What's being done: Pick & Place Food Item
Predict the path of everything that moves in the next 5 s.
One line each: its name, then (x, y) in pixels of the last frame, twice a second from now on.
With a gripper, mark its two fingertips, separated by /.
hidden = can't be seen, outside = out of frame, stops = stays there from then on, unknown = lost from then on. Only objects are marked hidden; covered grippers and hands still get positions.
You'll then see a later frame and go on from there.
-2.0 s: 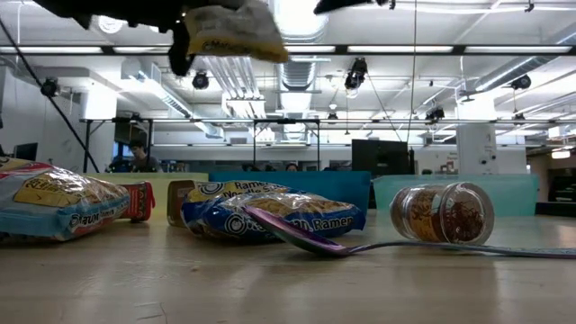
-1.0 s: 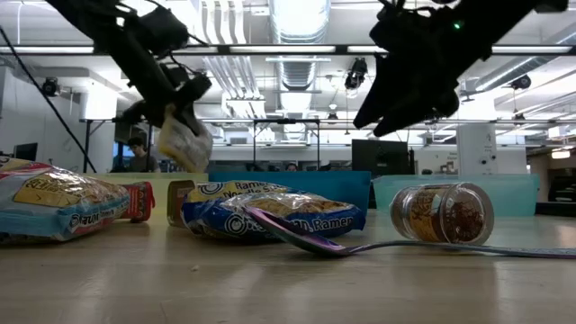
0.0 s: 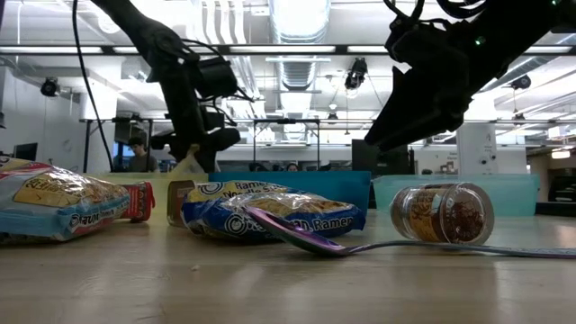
yellow ramen packet: (184, 177) (178, 178) (178, 178) (180, 174) (180, 172) (179, 172) (179, 172) (172, 180) hidden hidden hidden
robot's left gripper: (198, 180)/(208, 181) (183, 180)/(201, 183) (182, 180)/(202, 182) (185, 160)/(205, 160) (179, 161)/(195, 160) (187, 161)/(197, 159) (179, 163)/(195, 160) (171, 174)/(193, 171) (160, 179)/(181, 179) (168, 170)/(189, 170) (162, 153)/(175, 154)

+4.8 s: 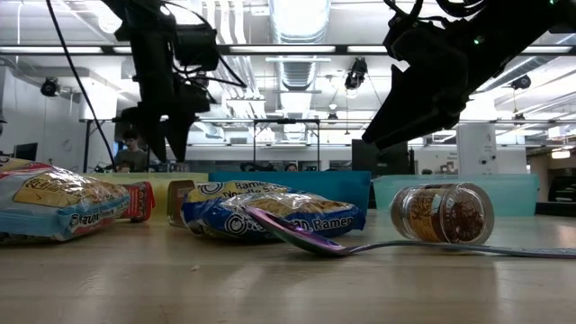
clear spice jar: (442, 214) (442, 214) (442, 214) (442, 214) (442, 214) (442, 214) (441, 214) (440, 214) (438, 214) (431, 168) (369, 40)
robot's left gripper: (162, 159)/(179, 160) (167, 127)/(177, 122) (160, 125)/(171, 121) (168, 125)/(179, 120) (171, 123)/(180, 119) (173, 122)/(179, 119) (174, 121)/(180, 119) (174, 121)/(180, 119) (174, 121)/(180, 119) (190, 111)/(190, 101) (220, 67)/(223, 38)
robot's right gripper: (364, 142)/(377, 148) (372, 147)/(383, 159) (436, 146)/(452, 158) (442, 133)/(467, 152) (429, 166)/(455, 167) (410, 167)/(447, 171) (410, 193)/(448, 192) (421, 237)/(455, 227) (434, 241)/(452, 233) (425, 184)/(433, 185) (355, 53)/(363, 70)

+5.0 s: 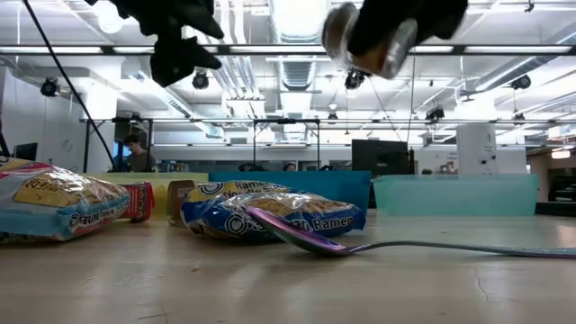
clear spice jar: (369, 40) (329, 35) (294, 33) (277, 41) (265, 42) (261, 43) (261, 45) (261, 46) (262, 49) (263, 51) (256, 68)
robot's left gripper: (220, 67)/(223, 38) (237, 49)/(242, 8) (252, 63)/(261, 1) (256, 64)/(266, 3) (253, 74)/(265, 17) (257, 64)/(265, 21) (258, 58)/(264, 29) (253, 68)/(262, 28) (254, 71)/(262, 38) (253, 69)/(261, 41) (248, 80)/(257, 55)
robot's right gripper: (355, 53)/(363, 70) (323, 54)/(332, 57) (281, 54)/(291, 54) (266, 57)/(277, 56) (252, 55)/(263, 56) (250, 54)/(261, 55) (251, 57)/(262, 57) (250, 56)/(262, 56) (253, 60)/(264, 60) (254, 62)/(265, 62) (251, 62)/(271, 62)

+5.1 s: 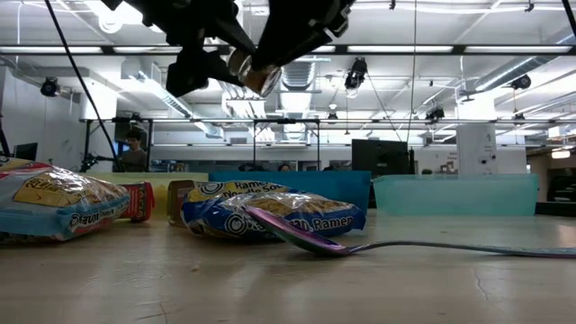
clear spice jar: (255, 72) (239, 90) (241, 129) (257, 157) (285, 156) (306, 159) (294, 168) (247, 174) hidden hidden hidden
robot's left gripper: (245, 83)/(254, 59) (230, 96)/(241, 83) (234, 130)/(246, 125) (250, 153)/(261, 152) (284, 152)/(297, 148) (292, 161)/(305, 156) (296, 163)/(309, 157) (235, 168)/(245, 169) (221, 178)/(230, 178) (217, 184)/(226, 185) (217, 185)/(229, 185)
robot's right gripper: (259, 67)/(278, 66) (345, 56)/(361, 62) (385, 28)/(397, 63) (399, 66)/(407, 95) (398, 65)/(406, 94) (397, 64)/(405, 93) (397, 64)/(405, 93) (400, 62)/(406, 92) (404, 59)/(409, 90) (404, 59)/(408, 90) (402, 72)/(407, 99)

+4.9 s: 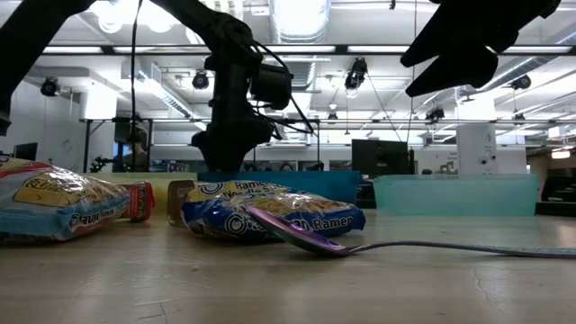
robot's left gripper: (218, 185)/(228, 185) (219, 185)/(231, 185) (224, 157)/(237, 155) (187, 123)/(195, 115) (77, 137)/(60, 129) (47, 144)/(16, 131) (48, 162)/(25, 167) (24, 172)/(30, 179) (19, 181)/(26, 180) (8, 178)/(20, 162) (5, 194)/(20, 177)
robot's right gripper: (403, 67)/(407, 96) (400, 75)/(405, 102) (398, 71)/(403, 99) (391, 106)/(396, 129) (380, 158)/(385, 169) (367, 121)/(369, 141) (369, 125)/(371, 144) stops

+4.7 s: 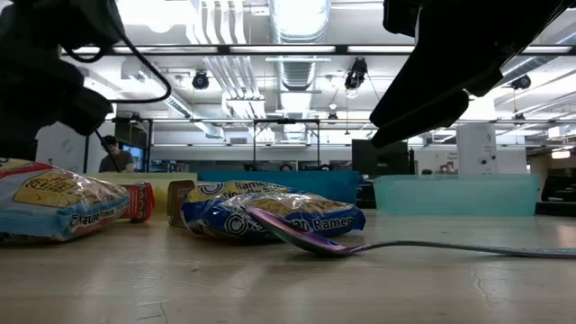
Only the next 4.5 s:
pink and light blue ramen packet: (47, 201) (49, 201) (52, 201) (54, 202) (54, 202) (59, 202) (62, 202) (64, 202) stops
robot's left gripper: outside/(2, 180) (10, 193)/(25, 174) (19, 191)/(32, 170) (74, 168)/(79, 147) (37, 193)/(52, 179) (29, 201)/(48, 177) (36, 195)/(52, 167) (24, 199)/(43, 173) (16, 225)/(32, 203) (35, 196)/(36, 195)
robot's right gripper: (373, 124)/(374, 146) (375, 125)/(375, 148) (408, 142)/(389, 160) (401, 158)/(382, 167) (375, 158)/(357, 158) (393, 173)/(371, 170) stops

